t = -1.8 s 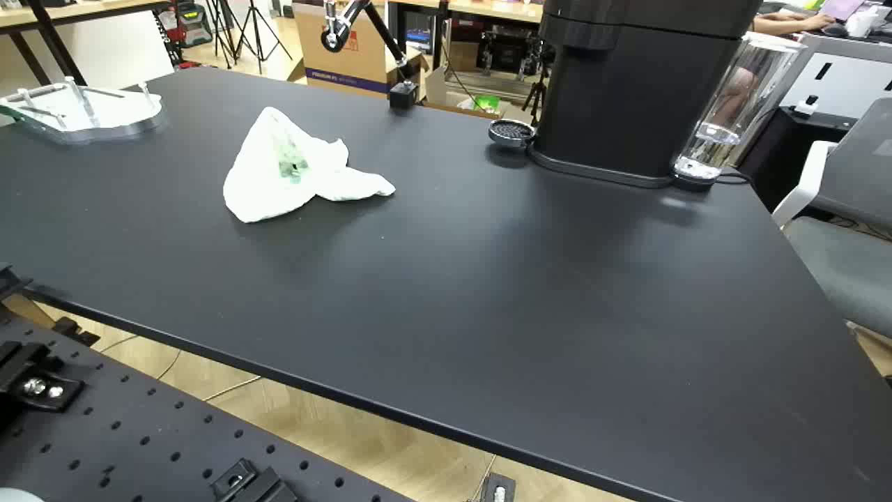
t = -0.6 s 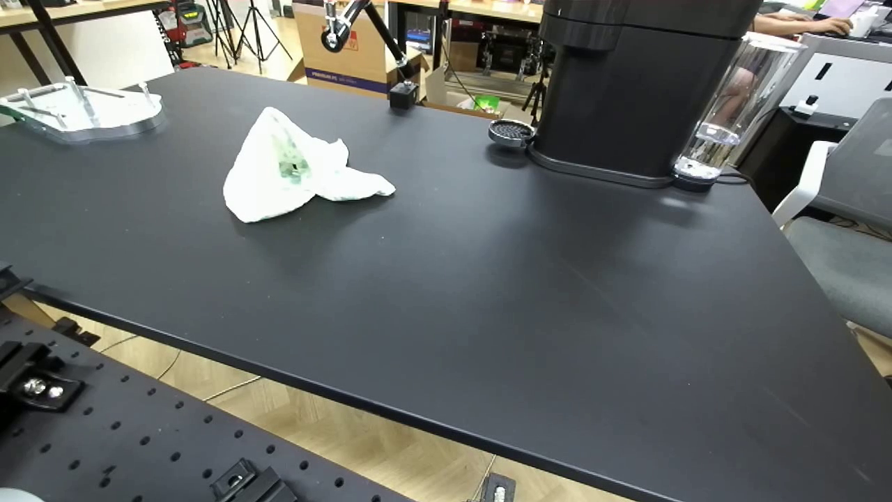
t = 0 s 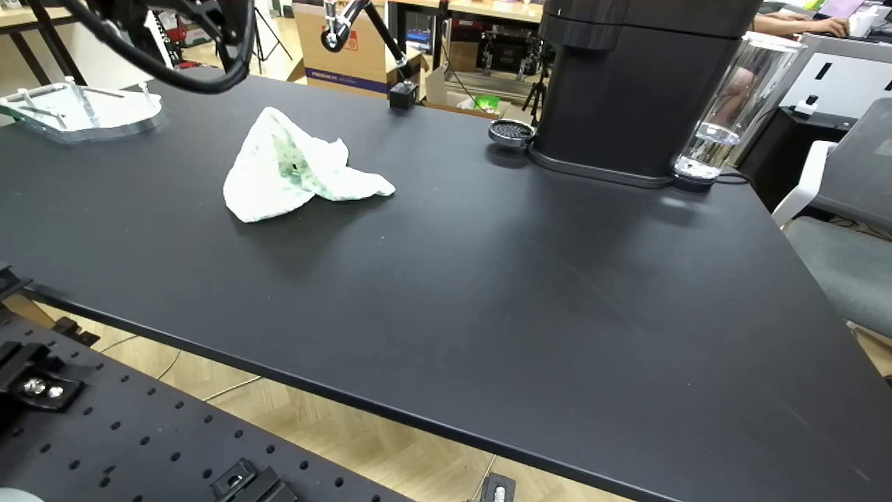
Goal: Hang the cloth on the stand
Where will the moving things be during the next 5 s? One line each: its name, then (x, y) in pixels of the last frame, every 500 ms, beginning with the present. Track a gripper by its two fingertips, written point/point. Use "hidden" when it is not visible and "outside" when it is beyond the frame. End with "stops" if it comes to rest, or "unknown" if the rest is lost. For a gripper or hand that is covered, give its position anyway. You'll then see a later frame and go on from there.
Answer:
white cloth with green pattern: (293, 169) (293, 169) (293, 169) (293, 167) (295, 160) (297, 154) (308, 58) (331, 9) (325, 20) (322, 30) (326, 39)
robot gripper: (158, 61)/(230, 70) (203, 123)/(272, 135) (224, 132)/(289, 139) (243, 131)/(298, 133) (261, 119)/(292, 119) (279, 107)/(286, 105) outside outside outside outside outside

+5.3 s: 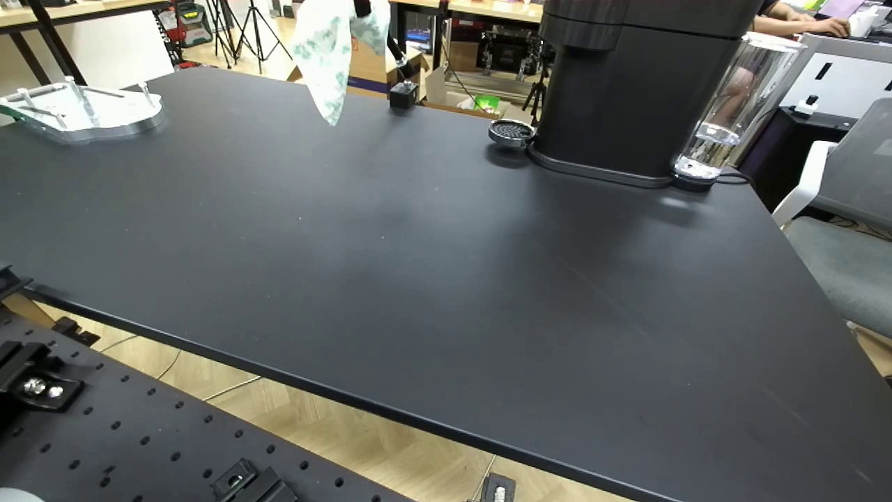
white cloth with green pattern: (332, 42) (332, 42) (332, 43) (332, 47) (337, 48) (336, 75) (325, 124) (318, 148) stops

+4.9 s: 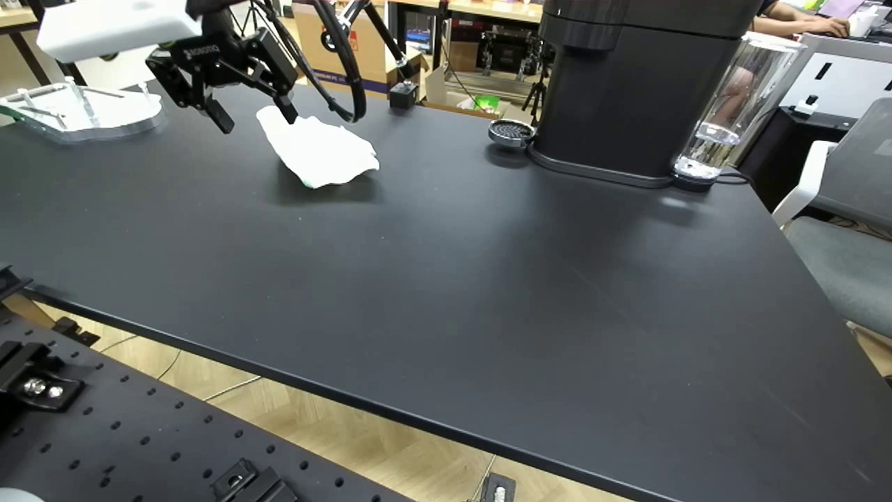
white cloth with green pattern: (318, 148) (318, 148) (318, 148) (317, 148) (315, 150) (313, 151) (298, 138) (261, 105) (241, 65) (269, 8) (295, 11)
robot gripper: (229, 131)/(293, 121) (231, 136)/(294, 127) (250, 118)/(308, 105) (266, 117)/(319, 102) (273, 145)/(316, 134) (276, 150)/(301, 144) (277, 146)/(288, 144) outside outside outside outside

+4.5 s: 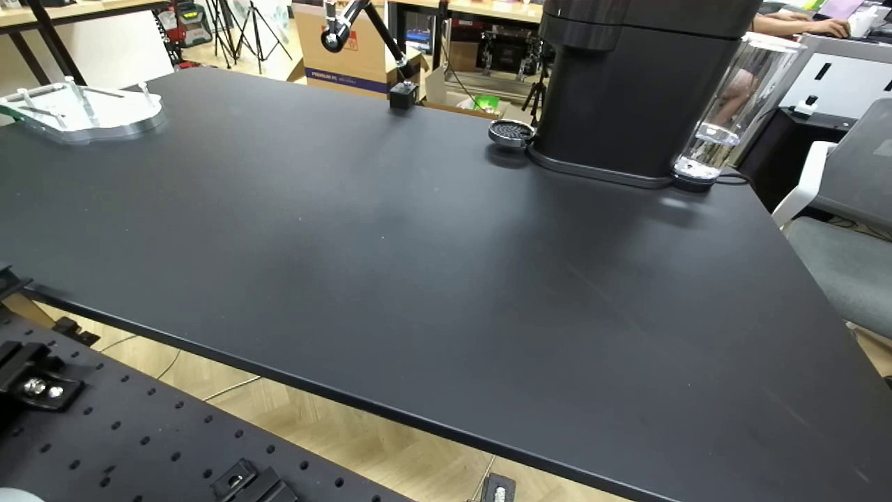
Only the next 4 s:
white cloth with green pattern: (270, 4) (297, 11) (324, 19) (341, 26) (338, 34) (335, 42) stops

